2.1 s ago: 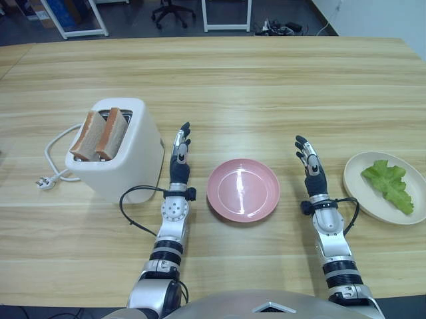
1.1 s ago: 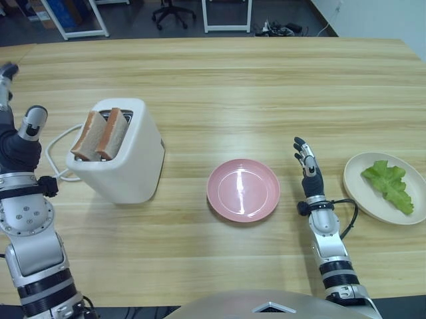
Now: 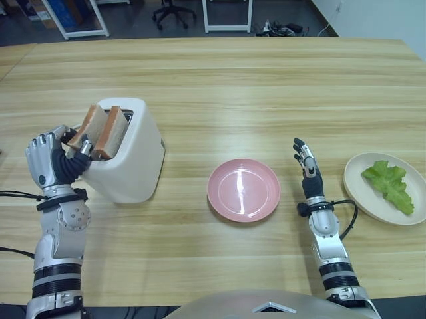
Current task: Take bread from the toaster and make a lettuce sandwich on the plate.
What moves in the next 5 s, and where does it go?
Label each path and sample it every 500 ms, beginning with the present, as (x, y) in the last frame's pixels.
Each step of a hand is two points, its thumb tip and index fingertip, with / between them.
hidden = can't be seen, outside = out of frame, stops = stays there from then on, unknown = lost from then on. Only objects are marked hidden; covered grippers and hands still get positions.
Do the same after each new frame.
bread slice: (89, 132) (24, 105) (154, 123) (236, 165) (244, 185) (248, 193) stops
green lettuce leaf: (388, 184) (388, 184) (388, 184) (388, 184) (388, 184) (388, 184) (388, 184) (388, 183) (391, 181) (398, 182) (403, 183)
cream plate: (387, 188) (387, 188) (387, 188) (387, 188) (387, 188) (387, 188) (387, 188) (387, 188) (389, 188) (395, 188) (398, 190)
left robot hand: (86, 138)/(74, 132) (1, 101)/(0, 90) (128, 117)/(126, 108) (221, 148)/(217, 132) (235, 171)/(229, 137) (225, 173)/(215, 134) (210, 167)/(196, 131) (210, 169)/(196, 135) (210, 171)/(197, 137) stops
right robot hand: (308, 159)/(295, 139) (308, 159)/(295, 140) (308, 159)/(295, 140) (308, 159)/(296, 140) (308, 159)/(296, 140) (351, 147)/(361, 125) (390, 156)/(415, 135) (383, 190)/(396, 173) (378, 190)/(389, 174) (379, 191)/(391, 176) (393, 192)/(402, 179)

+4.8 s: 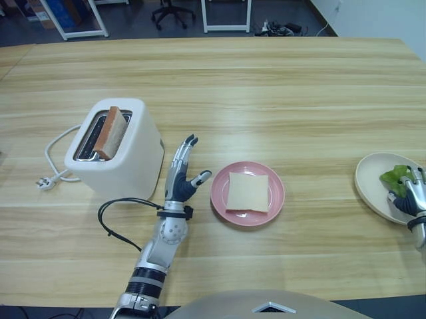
bread slice: (112, 135) (112, 135) (112, 135) (112, 135) (112, 135) (112, 135) (112, 135) (111, 134) (143, 118) (184, 125) (239, 167)
green lettuce leaf: (403, 184) (403, 181) (335, 144) (264, 167) (251, 182) (251, 191) stops
left robot hand: (211, 173)/(197, 138) (210, 173)/(196, 139) (210, 172)/(196, 138) (210, 170)/(196, 138) (211, 171)/(197, 138) (212, 171)/(198, 139) (133, 134)/(80, 86) (116, 142)/(94, 134) (137, 123)/(119, 112) (172, 123)/(160, 112) (229, 153)/(225, 143)
right robot hand: (389, 194)/(402, 179) (398, 190)/(403, 178) (339, 155)/(343, 138) (270, 174)/(267, 159) (254, 195)/(250, 168) (250, 213)/(246, 170) (334, 158)/(323, 120) (329, 160)/(317, 126) (327, 160)/(317, 128) (326, 160)/(318, 132) (327, 160)/(318, 135)

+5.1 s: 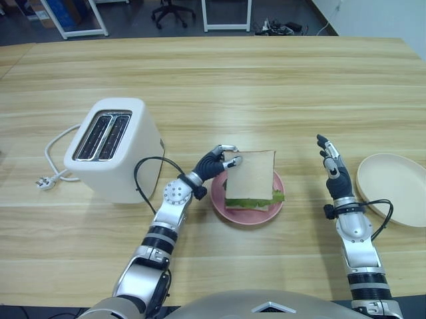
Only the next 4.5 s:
bread slice: (248, 191) (246, 190) (242, 187) (237, 183) (237, 184) (239, 190) (240, 191) (240, 174) (240, 161) (240, 159)
bread slice: (250, 175) (249, 182) (244, 181) (237, 178) (237, 180) (239, 185) (239, 187) (239, 169) (239, 157) (238, 155)
green lettuce leaf: (251, 192) (249, 192) (244, 189) (238, 185) (238, 186) (239, 192) (240, 193) (240, 175) (240, 163) (240, 160)
pink plate: (248, 192) (246, 191) (241, 187) (235, 183) (235, 185) (237, 190) (238, 192) (238, 174) (238, 162) (238, 159)
left robot hand: (241, 159)/(238, 150) (242, 167)/(238, 158) (237, 168)/(233, 159) (228, 156)/(215, 131) (217, 138)/(192, 90) (193, 158)/(186, 134) (194, 220)/(194, 207) (212, 209)/(203, 198) (213, 176)/(204, 153) (190, 145)/(190, 116)
right robot hand: (328, 160)/(318, 136) (282, 195)/(277, 155) (250, 225)/(245, 182) (243, 222)/(238, 183) (247, 222)/(242, 183) (277, 220)/(271, 183) (277, 246)/(272, 230) (267, 216)/(265, 206) (284, 187)/(286, 157) (313, 156)/(304, 123)

